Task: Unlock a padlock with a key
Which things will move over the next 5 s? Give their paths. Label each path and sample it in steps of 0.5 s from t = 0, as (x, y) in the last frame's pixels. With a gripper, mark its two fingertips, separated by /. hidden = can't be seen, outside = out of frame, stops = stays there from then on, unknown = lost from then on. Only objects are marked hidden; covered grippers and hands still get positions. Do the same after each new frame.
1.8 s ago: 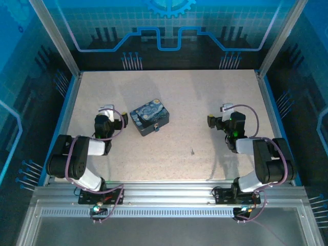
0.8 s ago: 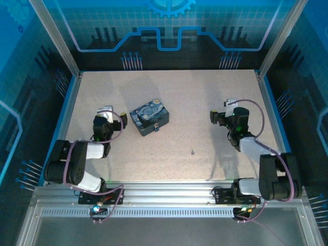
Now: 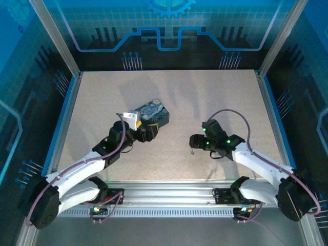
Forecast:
small metal key: (193, 152) hidden hidden hidden hidden hidden (171, 130) (169, 131) stops
robot's left gripper: (139, 120)/(155, 123) (147, 124)/(163, 129) (147, 124)/(162, 128) (146, 124)/(162, 127) (145, 123)/(161, 127) (145, 125)/(160, 128) (153, 121)/(163, 123) (162, 124)/(168, 125) (165, 123)/(166, 124) stops
robot's right gripper: (193, 140)/(205, 142) (188, 149)/(196, 150) (190, 151)/(197, 152) (192, 153)/(195, 153) (193, 153)/(193, 153) (191, 148)/(191, 148) (178, 132)/(178, 132) (170, 132)/(170, 132) stops

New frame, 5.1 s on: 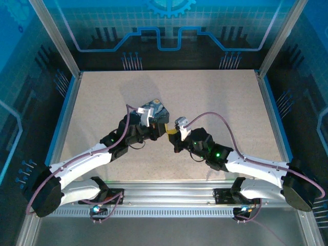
small metal key: (167, 130) (166, 130) (166, 127) (166, 126) (169, 128) (168, 128) (168, 128) (168, 128) (168, 128) (172, 126) (181, 126)
robot's left gripper: (166, 123)/(167, 124) (166, 123)/(166, 123) (164, 121)/(165, 121) (167, 116)/(167, 116) (169, 118)/(169, 118) (170, 119)/(170, 119) (170, 119)/(170, 119) (170, 119)/(170, 119) (170, 119)/(170, 119) (160, 108)/(168, 114) (152, 105)/(165, 108)
robot's right gripper: (168, 131)/(169, 131) (169, 131)/(170, 130) (185, 129)/(189, 125) (180, 129)/(184, 120) (170, 131)/(172, 123) (168, 127)/(169, 123) (167, 127)/(168, 124) (167, 127)/(167, 125) (168, 126)/(168, 126) (172, 126)/(172, 126) (184, 127)/(184, 127)

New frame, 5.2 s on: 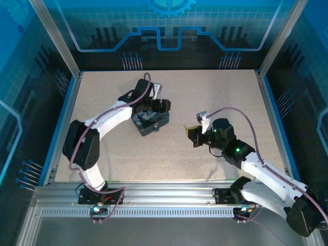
blue patterned tin box: (150, 117) (152, 118) (156, 119) (163, 122) (167, 124) stops
small padlock: (156, 128) (157, 129) (158, 131) (159, 133) (160, 134) (160, 134) (160, 134) (160, 134) hidden hidden hidden
small metal key: (185, 127) (189, 128) (194, 129) (200, 130) (197, 128) (182, 125) (169, 123) stops
robot's left gripper: (155, 102)/(168, 105) (158, 106)/(171, 108) (167, 112)/(178, 116) (173, 121)/(185, 125) (177, 121)/(189, 126) (149, 118)/(161, 121) (147, 128)/(157, 129) (154, 132)/(161, 133) (157, 131)/(165, 133) (158, 131)/(165, 133) (163, 134)/(169, 135)
robot's right gripper: (187, 129)/(187, 129) (189, 131)/(189, 131) (200, 131)/(200, 131) (205, 131)/(205, 131) (204, 133)/(204, 133) (184, 133)/(184, 133) (168, 123)/(168, 123) stops

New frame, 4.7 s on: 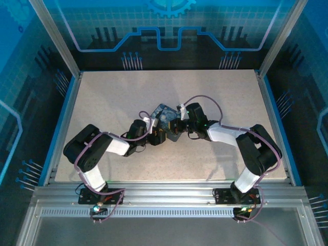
blue patterned tin box: (168, 122) (168, 122) (170, 121) (171, 121) stops
small metal key: (169, 122) (169, 122) (169, 122) (169, 123) (169, 123) (169, 123) (171, 127) (173, 133) (177, 134) (180, 131) (177, 136)
robot's left gripper: (160, 132)/(166, 133) (163, 133)/(168, 135) (162, 131)/(167, 132) (163, 131)/(167, 131) (161, 129)/(166, 128) (163, 128)/(166, 128) (163, 128)/(166, 128) (164, 125)/(167, 125) stops
robot's right gripper: (169, 124)/(169, 124) (169, 124)/(169, 124) (169, 124)/(169, 124) (170, 124)/(170, 124) (170, 124)/(170, 124) (170, 125)/(170, 125) (173, 123)/(173, 123) (174, 137)/(174, 137) (178, 135)/(178, 135) (181, 132)/(181, 132) (177, 139)/(177, 139)

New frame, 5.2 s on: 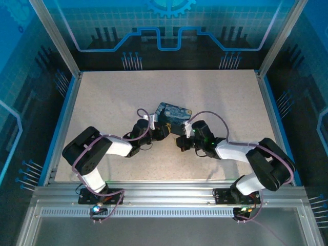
small metal key: (174, 138) (172, 137) (172, 135) (172, 135) (172, 135) (172, 135) (171, 133) (171, 131) (171, 130) (172, 130) (174, 133)
robot's right gripper: (176, 140)/(176, 140) (174, 139)/(174, 139) (173, 138)/(173, 138) (173, 136)/(173, 136) (173, 136)/(173, 136) (173, 136)/(173, 136) (172, 134)/(172, 134) (171, 132)/(172, 132) (171, 130)/(171, 130) (171, 129)/(171, 129) (174, 134)/(177, 133)

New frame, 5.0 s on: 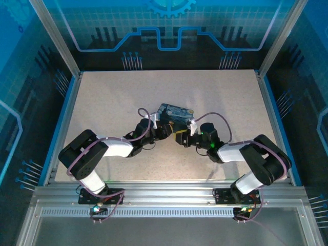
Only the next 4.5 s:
robot's right gripper: (174, 134)/(177, 133) (175, 136)/(177, 135) (173, 135)/(175, 135) (172, 133)/(173, 133) (173, 133)/(173, 133) (173, 132)/(173, 132) (175, 133)/(179, 131) (175, 141)/(185, 131) (176, 145)/(185, 131) (174, 142)/(179, 132)

